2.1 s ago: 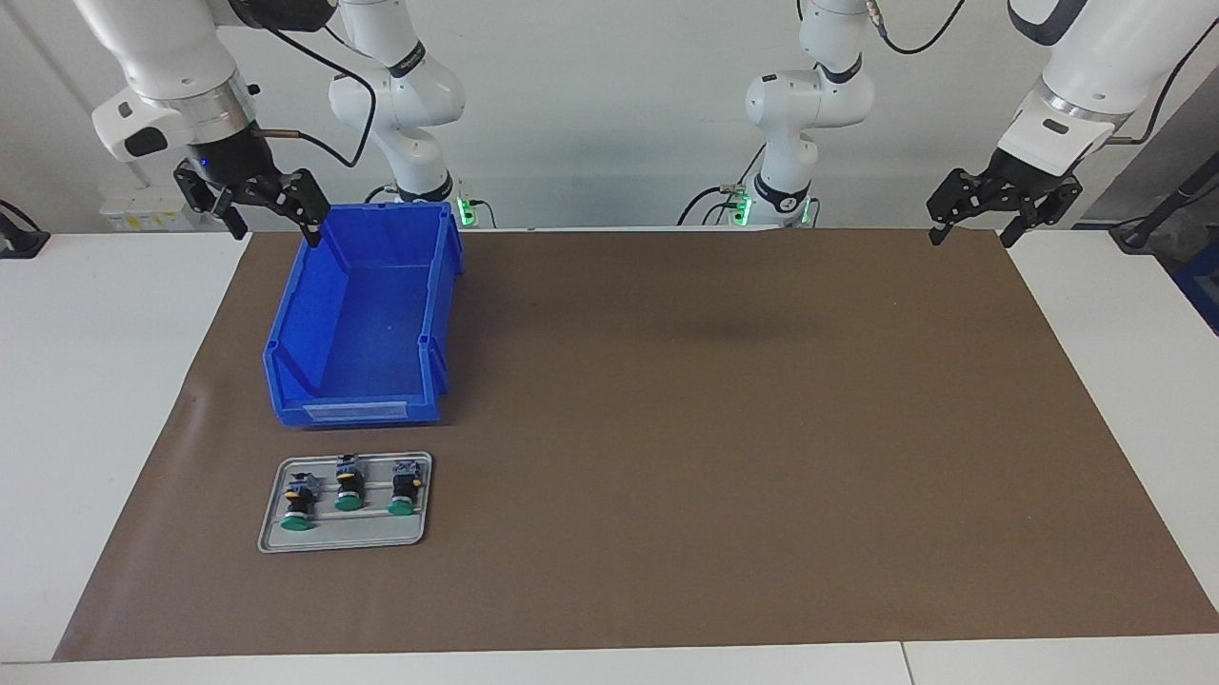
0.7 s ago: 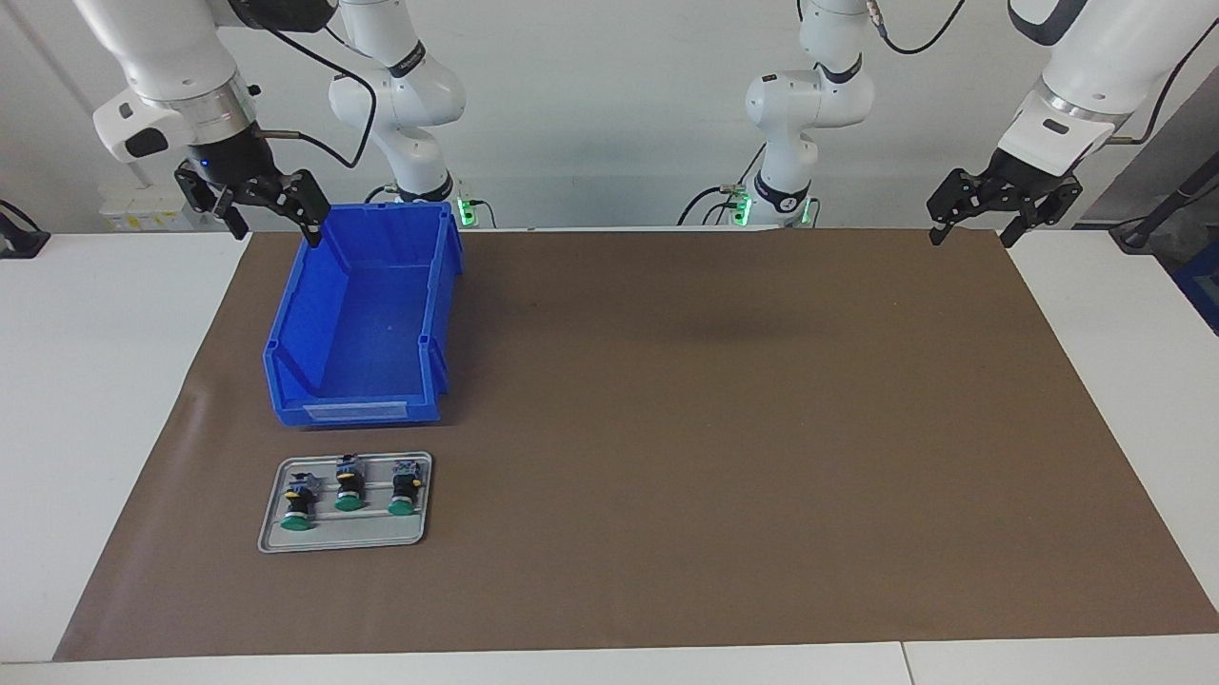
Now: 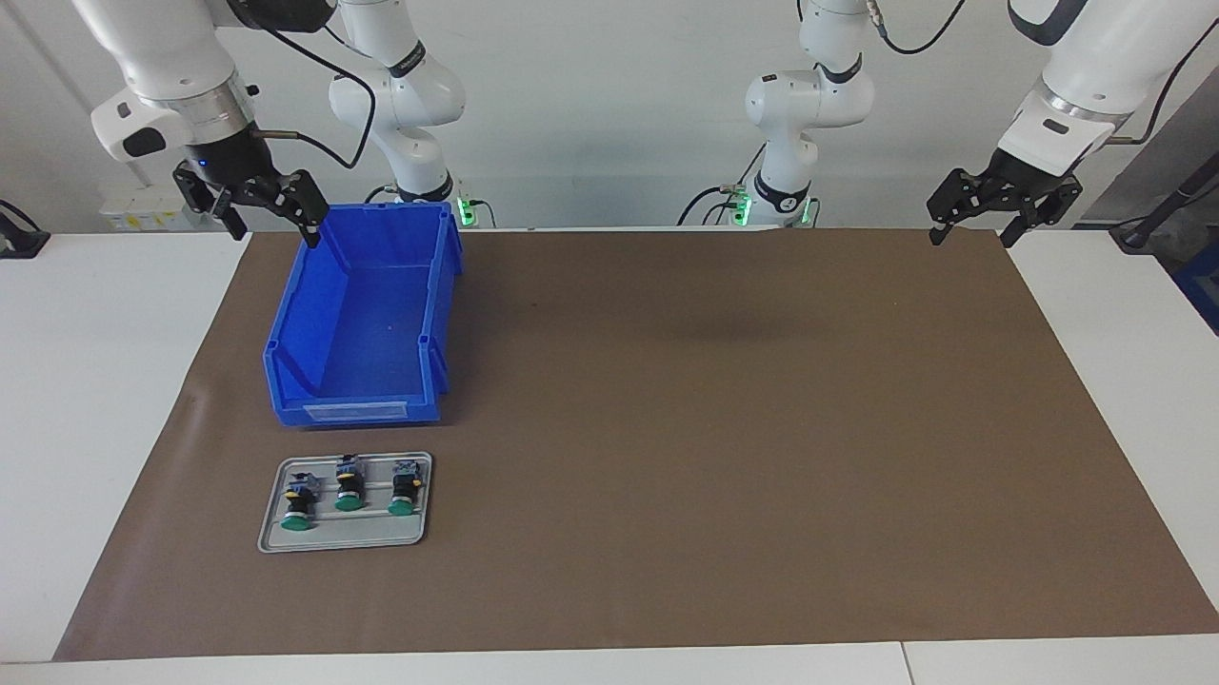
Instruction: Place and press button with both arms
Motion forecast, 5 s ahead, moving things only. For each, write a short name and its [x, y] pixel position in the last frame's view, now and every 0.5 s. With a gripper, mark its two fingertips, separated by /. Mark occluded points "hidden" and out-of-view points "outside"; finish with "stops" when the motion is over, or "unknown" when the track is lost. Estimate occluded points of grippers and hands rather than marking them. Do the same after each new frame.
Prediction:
green push button: [349, 483] [349, 483] [349, 483] [349, 483] [349, 483] [349, 483] [347, 485] [348, 478] [421, 447] [547, 400] [614, 375]
robot's right gripper: [243, 235]/[311, 242] [242, 292]/[311, 297] [265, 437]/[333, 434] [297, 476]/[360, 467] [316, 478]/[374, 470] [326, 486]/[374, 477] [341, 488]/[361, 485] [338, 477]/[360, 478] [413, 439]/[432, 447] [556, 389]/[567, 403] [636, 363]/[640, 378]

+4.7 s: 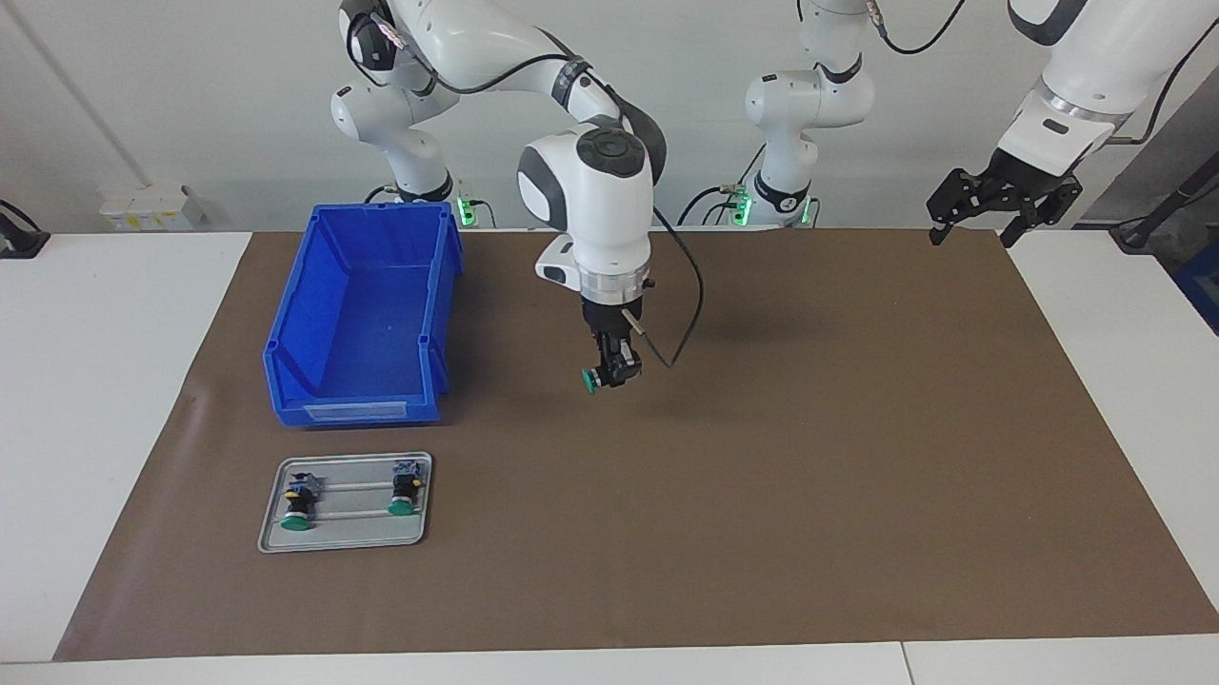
robot's right gripper: [604, 370]/[612, 385] [640, 369]/[644, 383] [627, 372]/[631, 385] [623, 367]/[627, 385] [617, 351]/[626, 390] [535, 346]/[553, 385] [400, 326]/[435, 361] [285, 275]/[336, 304] [220, 239]/[284, 256] stops

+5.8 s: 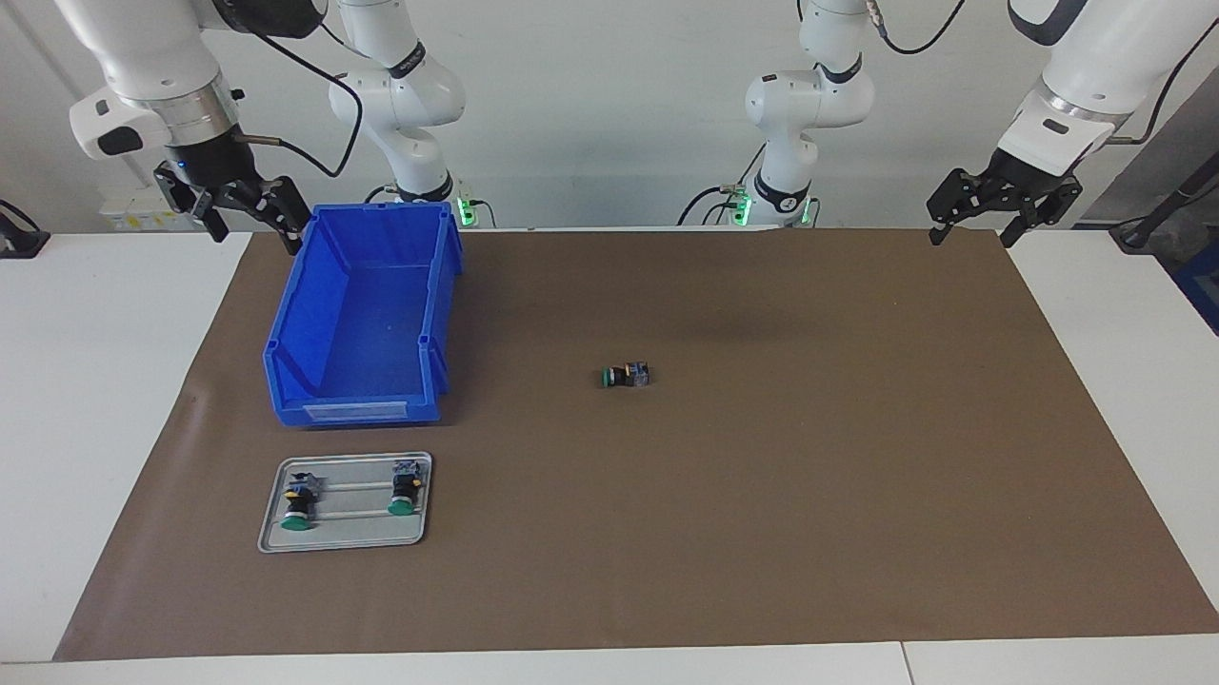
robot's left gripper: [940, 239]/[1006, 239] [940, 239]/[1006, 239] [940, 239]/[1006, 239] [923, 233]/[989, 235] [795, 251]/[859, 276] [730, 248]/[768, 287] [691, 268]/[711, 307] [649, 305]/[663, 342] [595, 333]/[608, 370] [595, 348]/[609, 385] [596, 357]/[611, 393]
robot's right gripper: [223, 237]/[292, 249] [231, 221]/[301, 229] stops

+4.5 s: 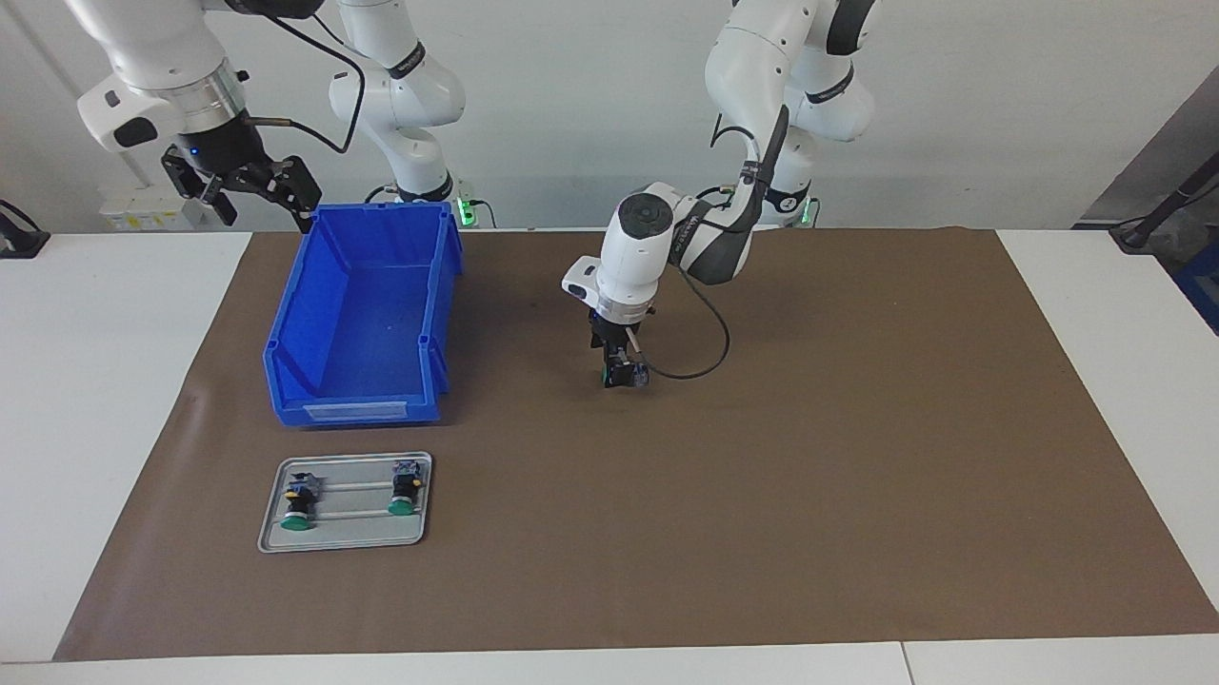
green push button: [625, 377] [625, 377] [627, 383] [633, 393] [644, 398] [657, 399] [670, 396] [681, 387] [682, 379] [704, 392] [723, 403]
robot's left gripper: [595, 348]/[609, 385] [596, 357]/[611, 393] [594, 367]/[601, 382] [610, 382]/[611, 384] [616, 388]/[618, 391] [623, 394]/[626, 396] [637, 401]/[640, 403] [674, 392]/[675, 394] [683, 389]/[683, 391] [714, 404]/[713, 405] [738, 419]/[737, 420]

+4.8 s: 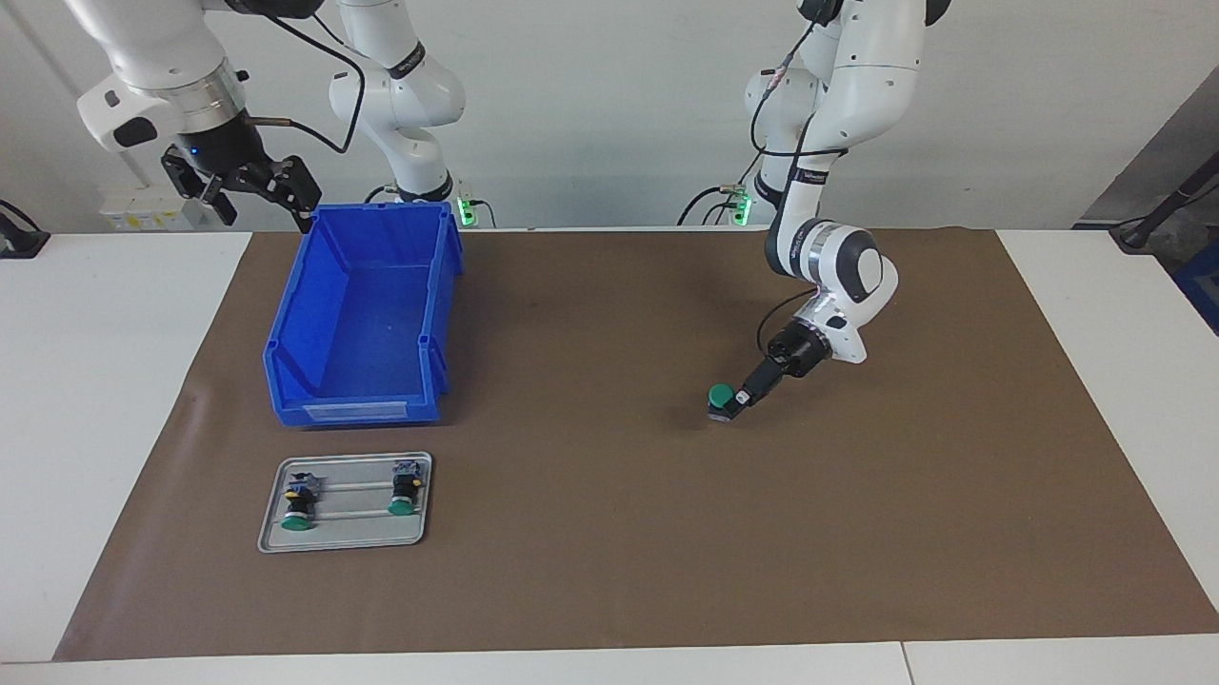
robot's left gripper: [731, 415]/[731, 416] [739, 418]/[738, 419] [744, 415]/[743, 417] [764, 407]/[760, 416] [769, 409]/[772, 417] [766, 409]/[767, 409] [773, 400]/[774, 400] [782, 403]/[783, 403] [759, 402]/[759, 402] [746, 400]/[746, 401] [749, 402]/[749, 402]

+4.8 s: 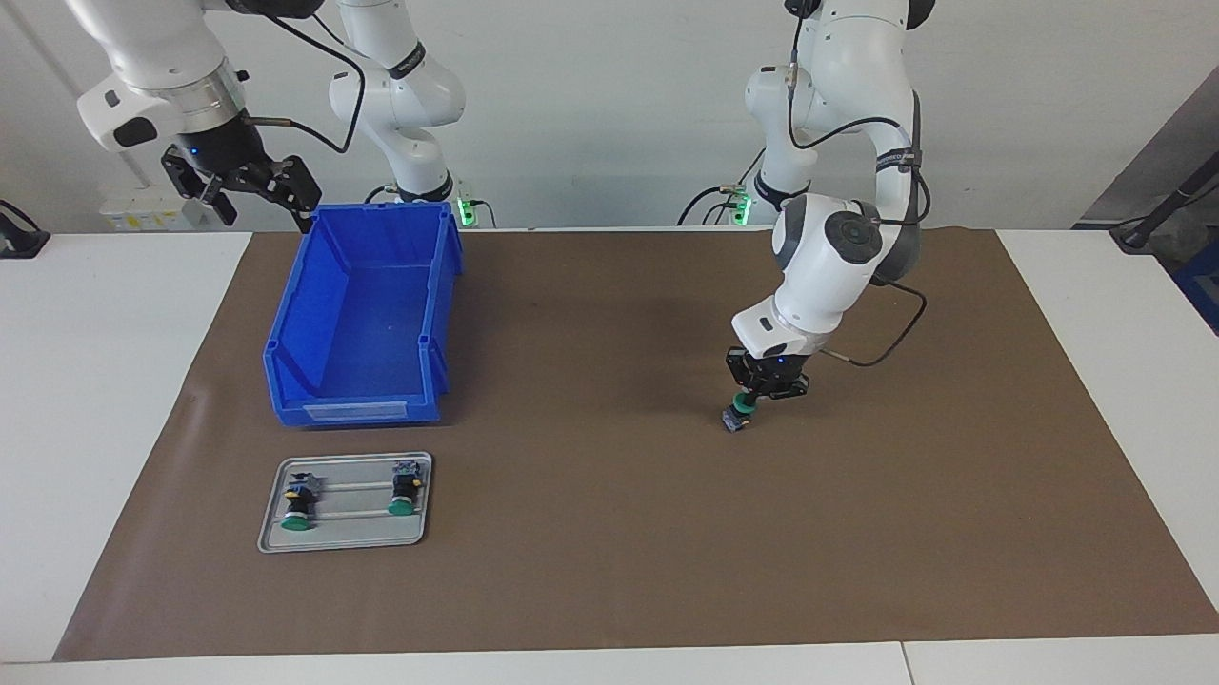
robot's left gripper: [749, 401]/[749, 402] [749, 399]/[749, 400] [772, 388]/[776, 389] [870, 355]/[918, 363] [929, 293]/[994, 297] [945, 231]/[1013, 234] [942, 232]/[1009, 234] [933, 237]/[998, 238] [934, 247]/[1000, 248] [936, 251]/[1003, 253] [944, 251]/[1010, 252]
robot's right gripper: [233, 219]/[304, 227] [233, 219]/[304, 227] [233, 219]/[304, 227] [233, 219]/[304, 227] [233, 219]/[304, 227] [225, 228]/[297, 236] [234, 235]/[307, 242] [289, 255]/[359, 263] [502, 337]/[563, 343] [644, 356]/[703, 354] [714, 393]/[769, 382]

